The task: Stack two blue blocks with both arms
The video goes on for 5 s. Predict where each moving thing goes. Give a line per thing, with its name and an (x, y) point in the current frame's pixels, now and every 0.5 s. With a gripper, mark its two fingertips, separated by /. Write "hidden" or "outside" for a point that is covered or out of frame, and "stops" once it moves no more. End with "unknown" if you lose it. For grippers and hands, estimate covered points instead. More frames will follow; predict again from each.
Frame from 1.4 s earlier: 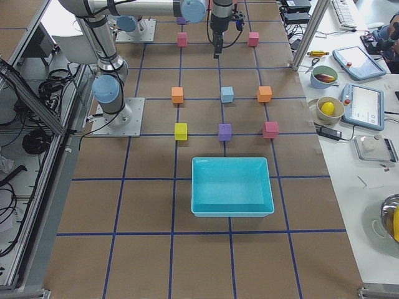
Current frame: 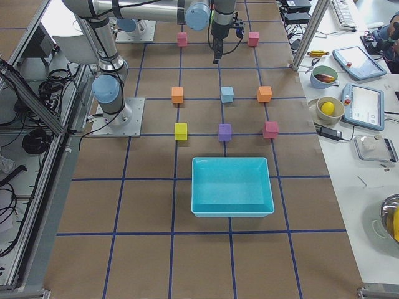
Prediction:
light blue block: (227, 95) (227, 95) (227, 95) (227, 95) (227, 95) (231, 87) (237, 73) (242, 62) (239, 64) stops
left gripper: (216, 64)/(216, 59) (220, 77)/(220, 72) (225, 91)/(225, 86) (227, 98)/(227, 93) (226, 99)/(226, 94) (229, 91)/(229, 86) (236, 77)/(236, 72) (240, 66)/(240, 61) (238, 68)/(238, 63) (238, 67)/(238, 62) (242, 63)/(241, 58)
right gripper: outside outside outside outside (218, 16)/(218, 12) (218, 22)/(218, 18) (219, 32)/(219, 28) (219, 39)/(219, 36) (219, 40)/(219, 36) (219, 40)/(219, 36) outside

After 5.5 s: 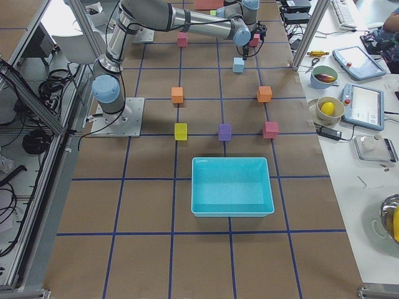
left gripper: (245, 60)/(244, 55) (241, 55)/(241, 50) (236, 53)/(236, 48) (230, 52)/(230, 47) (225, 50)/(225, 46) (225, 48)/(225, 44) (220, 50)/(220, 46) (215, 52)/(215, 48) (211, 54)/(211, 50) stops

